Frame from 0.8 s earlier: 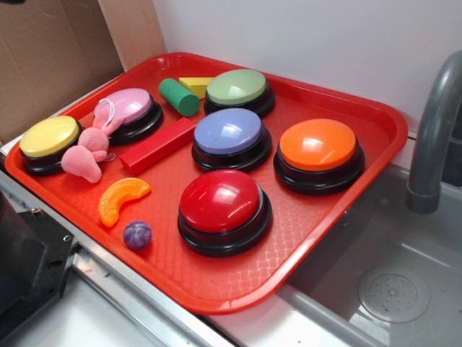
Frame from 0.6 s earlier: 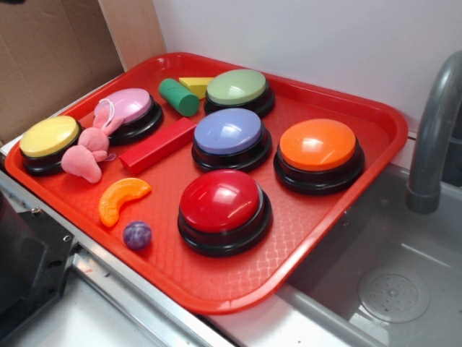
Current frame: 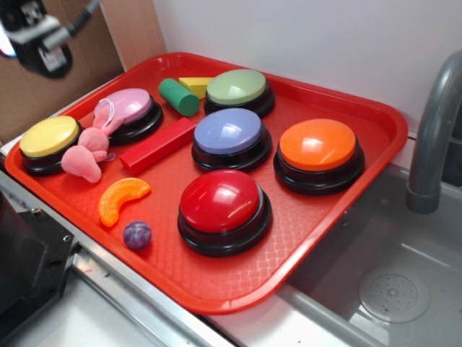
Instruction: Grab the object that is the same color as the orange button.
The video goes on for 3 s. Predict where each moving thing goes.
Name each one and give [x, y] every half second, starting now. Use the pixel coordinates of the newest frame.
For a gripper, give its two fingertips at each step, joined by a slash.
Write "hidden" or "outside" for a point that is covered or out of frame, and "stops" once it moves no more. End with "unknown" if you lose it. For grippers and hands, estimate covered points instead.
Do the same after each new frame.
orange toy fruit slice: [121, 197] [121, 197] [121, 197] [121, 197] [119, 196] [116, 183] [125, 144]
robot's right gripper: [25, 52]/[60, 68] [72, 134]/[109, 153] [100, 180]/[138, 198] [111, 198]/[149, 213] [121, 200]/[144, 208] [114, 199]/[136, 207] [132, 147]/[154, 156]

